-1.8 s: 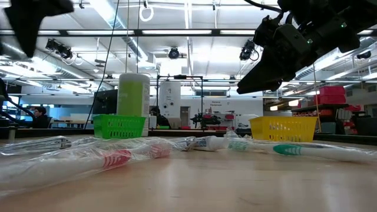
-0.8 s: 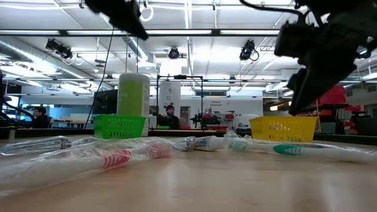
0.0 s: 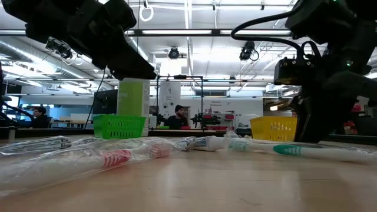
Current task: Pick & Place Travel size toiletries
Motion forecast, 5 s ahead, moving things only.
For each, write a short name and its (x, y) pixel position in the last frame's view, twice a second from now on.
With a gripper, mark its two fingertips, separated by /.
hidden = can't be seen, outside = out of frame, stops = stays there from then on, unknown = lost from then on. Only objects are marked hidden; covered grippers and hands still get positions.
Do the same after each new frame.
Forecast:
thin dark blue pen-like stick: (296, 145) (287, 127) (233, 29) (204, 12) (203, 21) (204, 22) (203, 22) (186, 47) (133, 88) hidden hidden
robot's left gripper: (156, 77)/(154, 71) (156, 76)/(155, 69) (172, 33)/(171, 22) (184, 3)/outside (199, 17)/(202, 6) (209, 19)/(210, 16) (208, 18)/(209, 16) (193, 49)/(195, 48) (136, 95)/(137, 95) (118, 115)/(116, 116) (112, 125)/(109, 128)
robot's right gripper: (303, 156)/(300, 154) (295, 128)/(294, 128) (233, 25)/(232, 26) (205, 16)/(205, 17) (203, 24)/(203, 25) (203, 25)/(203, 26) (203, 26)/(203, 28) (213, 64)/(216, 65) (216, 69)/(219, 70) stops

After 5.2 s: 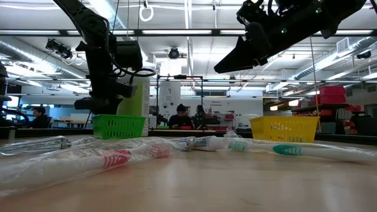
wrapped teal and white toothbrush: (300, 151) (300, 151) (300, 151) (300, 151) (300, 151) (300, 151) (298, 150) (303, 149) (288, 96) (274, 81) (273, 112)
printed toothpaste tube with white cap: (203, 144) (203, 144) (203, 144) (203, 144) (203, 144) (203, 144) (203, 144) (197, 144) (193, 144) stops
robot's left gripper: (113, 124)/(109, 127) (142, 87)/(141, 87) (149, 46)/(148, 41) (153, 49)/(150, 43) (153, 72)/(153, 66) (154, 73)/(153, 68) stops
robot's right gripper: (215, 70)/(217, 71) (216, 71)/(218, 72) (217, 72)/(218, 75) (220, 69)/(218, 74) (251, 63)/(243, 76) (269, 65)/(264, 76) (291, 153)/(286, 153) (290, 156)/(289, 155) (293, 85)/(293, 86) (268, 70)/(268, 71) (272, 111)/(273, 111)

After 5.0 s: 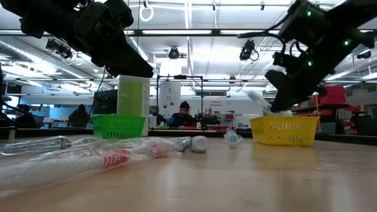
wrapped teal and white toothbrush: (273, 112) (274, 124) stops
robot's left gripper: (153, 75)/(153, 70) (153, 75)/(153, 70) (153, 75)/(153, 70) (153, 74)/(153, 70) (155, 71)/(157, 66) (158, 67)/(159, 60) (157, 67)/(158, 56) (165, 48)/(164, 34) (161, 58)/(162, 49) (160, 59)/(162, 51) (158, 64)/(159, 56)
robot's right gripper: (272, 111)/(273, 111) (266, 108)/(271, 108) (235, 71)/(240, 75) (237, 65)/(237, 72) (238, 72)/(238, 78) (224, 62)/(224, 67) (225, 59)/(224, 65) (226, 57)/(224, 65) (274, 38)/(255, 51) outside outside

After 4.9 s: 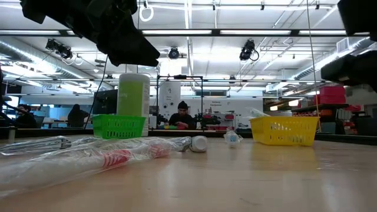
small white tube: hidden hidden hidden hidden (266, 66) (240, 45) (211, 41) (207, 39) (212, 44) (204, 41) (202, 46)
robot's left gripper: (158, 64)/(159, 56) (157, 64)/(159, 57) (156, 66)/(158, 59) (157, 65)/(159, 57) (159, 62)/(160, 53) (163, 52)/(167, 43) (169, 50)/(176, 41) (197, 54)/(205, 48) (204, 49)/(212, 40) (206, 48)/(214, 37) (201, 57)/(207, 51)
robot's right gripper: outside outside outside outside/(375, 133) (251, 60)/(248, 57) (234, 46)/(235, 47) (206, 38)/(208, 41) (202, 34)/(204, 37) (204, 40)/(206, 42) (197, 33)/(200, 36) (194, 34)/(197, 37)

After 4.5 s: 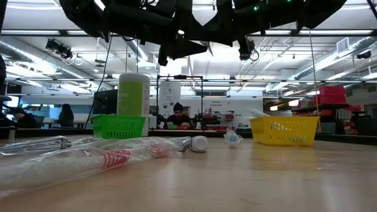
small white tube: (204, 41) (202, 46) (199, 50) (184, 53) (115, 55) (40, 55) hidden hidden hidden hidden hidden
robot's left gripper: (206, 48)/(214, 37) (201, 57)/(207, 51) (202, 58)/(202, 58) (189, 65)/(189, 65) (121, 60)/(121, 60) outside outside outside (3, 48)/outside (120, 18)/(125, 6) (141, 48)/(149, 43)
robot's right gripper: (197, 33)/(200, 36) (194, 34)/(197, 37) (194, 39)/(198, 42) (200, 43)/(207, 49) (206, 48)/(213, 53) (208, 50)/(213, 54) (208, 51)/(212, 54) (208, 50)/(213, 54) (208, 50)/(213, 54) (205, 44)/(207, 53) (221, 65)/(223, 74)

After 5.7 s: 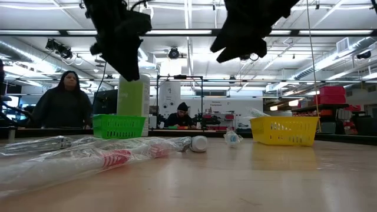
wrapped blue and white toothbrush: (233, 138) (233, 138) (233, 138) (236, 138) (241, 137) (246, 137) (259, 84) (277, 99) (279, 119) (278, 121) (277, 122)
yellow plastic basket: (285, 131) (285, 131) (291, 131) stops
robot's left gripper: (131, 80)/(137, 79) (134, 83)/(139, 81) (133, 69)/(138, 67) (133, 71)/(138, 69) (133, 71)/(137, 69) (134, 70)/(137, 68) (151, 78)/(153, 72) (155, 60)/(156, 52) (152, 59)/(152, 51) (144, 74)/(146, 67) (144, 74)/(145, 67)
robot's right gripper: (214, 52)/(219, 61) (221, 109)/(230, 112) (234, 132)/(244, 134) (230, 131)/(241, 134) (223, 141)/(232, 144) (232, 138)/(233, 138) (254, 76)/(254, 76) (258, 94)/(258, 94) (269, 116)/(270, 116) (263, 109)/(270, 109) (245, 77)/(249, 83)

